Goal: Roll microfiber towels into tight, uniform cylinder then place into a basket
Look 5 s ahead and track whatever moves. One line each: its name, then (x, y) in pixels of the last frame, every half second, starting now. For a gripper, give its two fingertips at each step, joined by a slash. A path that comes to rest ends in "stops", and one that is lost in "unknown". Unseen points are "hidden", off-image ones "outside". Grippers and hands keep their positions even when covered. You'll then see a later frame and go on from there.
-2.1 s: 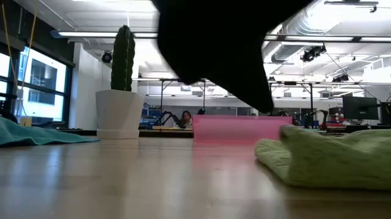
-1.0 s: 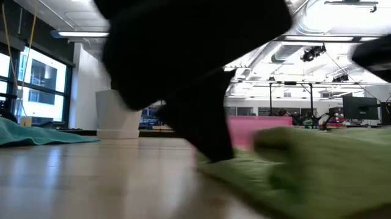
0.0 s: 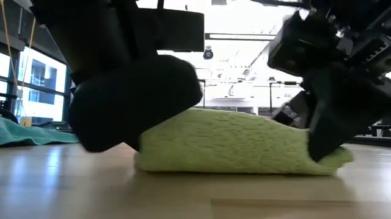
light green towel: (238, 144) (259, 146) (267, 146) (261, 149) (261, 153) (260, 159) (257, 160) (256, 159) (257, 159) (246, 161) (240, 161)
robot's left gripper: (148, 162)/(148, 162) (162, 153)/(162, 153) (164, 125)/(164, 125) (228, 36)/(228, 36) (259, 98)/(259, 98) (240, 159)/(240, 159) (233, 172)/(233, 172) (236, 174)/(236, 174) (238, 185)/(238, 185) (237, 187)/(237, 187) (236, 188)/(236, 188)
robot's right gripper: (308, 160)/(307, 161) (343, 150)/(342, 150) (346, 145)/(345, 146) (339, 155)/(339, 155) (333, 161)/(332, 161) (329, 159)/(328, 159) (333, 141)/(308, 153) (389, 55)/(344, 59) outside/(361, 103) (338, 141)/(309, 128) (330, 141)/(296, 128)

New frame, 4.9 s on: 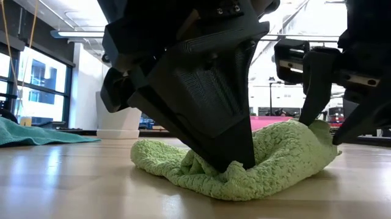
light green towel: (241, 161) (235, 163) (229, 161) (226, 154) (227, 145) (221, 139) (215, 146) (213, 151) (214, 152) (211, 154) (201, 153)
robot's left gripper: (236, 187)/(236, 187) (235, 189)/(235, 189) (264, 164)/(264, 164) (205, 111)/(205, 111) (232, 76)/(232, 76) (231, 80)/(231, 80) (193, 131)/(193, 131) (187, 156)/(187, 156) (181, 159)/(181, 159) (179, 161)/(179, 161) (174, 159)/(174, 159)
robot's right gripper: (329, 140)/(300, 127) (328, 160)/(279, 142) (298, 163)/(284, 159) (311, 160)/(309, 160) (289, 138)/(288, 140) (283, 157)/(282, 158) (276, 152)/(273, 155) (282, 104)/(255, 113) (297, 111)/(270, 104) (291, 157)/(262, 146) (277, 169)/(243, 159)

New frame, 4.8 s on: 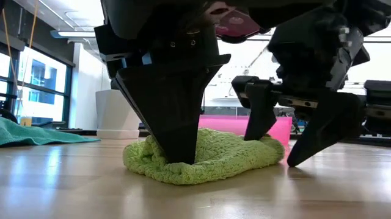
light green towel: (205, 156) (194, 148) (203, 142) (212, 136) (214, 134) (213, 134) (215, 136) (219, 139) (214, 140) (193, 139) (201, 124)
robot's left gripper: (173, 166)/(173, 166) (175, 115)/(175, 115) (140, 96)/(140, 96) (184, 79)/(184, 79) (200, 97)/(203, 103) (214, 107)/(220, 114) (214, 127)/(219, 137) (216, 142)/(219, 152) (203, 147)/(203, 148) (172, 153)/(172, 153) (200, 132)/(200, 132)
robot's right gripper: (285, 165)/(245, 150) (269, 170)/(249, 167) (259, 162)/(257, 163) (251, 128)/(252, 131) (250, 153)/(250, 156) (250, 151)/(250, 154) (255, 155)/(255, 157) (255, 153)/(255, 156) (297, 125)/(291, 131) outside/(374, 77) (323, 29)/(311, 38)

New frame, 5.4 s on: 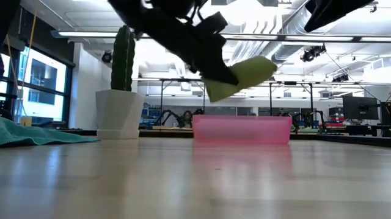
light green towel: (238, 78) (219, 94) (223, 113) (221, 124) (222, 126) (225, 128) (227, 130) stops
robot's left gripper: (237, 77)/(237, 77) (218, 90)/(218, 90) (216, 111)/(216, 111) (215, 117)/(215, 118) (216, 117)/(215, 118) (216, 114)/(216, 117) (211, 109)/(211, 113) (213, 88)/(216, 88) (144, 78)/(150, 82) (44, 92)/(52, 106) (39, 119)/(47, 134)
robot's right gripper: (318, 23)/(308, 29) (340, 23)/(324, 30) stops

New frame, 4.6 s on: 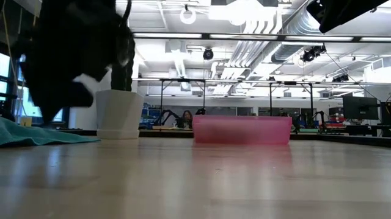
teal towel: (21, 134) (28, 135) (60, 138) (103, 142) (104, 142) (105, 142) (144, 146) (154, 147) stops
robot's left gripper: (38, 96)/(47, 111) (43, 122)/(49, 137) (102, 130)/(111, 138) (206, 93)/(213, 83) (185, 93)/(192, 92) (161, 128)/(169, 129) (208, 135)/(218, 132) (248, 76)/(254, 61) (88, 54)/(68, 28) (64, 73)/(29, 66) (57, 94)/(27, 90)
robot's right gripper: (340, 22)/(324, 30) (339, 22)/(324, 29) (339, 21)/(324, 29) (339, 21)/(324, 29) (339, 21)/(324, 29) (339, 21)/(324, 29) (340, 23)/(323, 28) outside/(312, 6) outside outside/(254, 13) (291, 120)/(274, 120)

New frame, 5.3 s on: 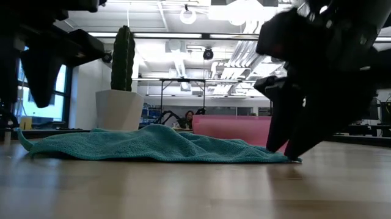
teal towel: (154, 147) (154, 147) (156, 141) (159, 127) (161, 112) (163, 102) (165, 92) (168, 81) (172, 69) (175, 57) (185, 70)
robot's left gripper: (44, 93)/(17, 89) (26, 91)/outside (57, 89)/(34, 87) (148, 47)/(145, 41) (177, 39)/(180, 33) (139, 70)/(139, 68) (99, 86)/(96, 87) (94, 80)/(94, 80) outside outside outside
robot's right gripper: (285, 154)/(270, 149) (269, 162)/(264, 159) (251, 126)/(251, 126) (208, 63)/(208, 63) (184, 18)/(185, 18) outside outside outside outside outside (245, 1)/(245, 1)

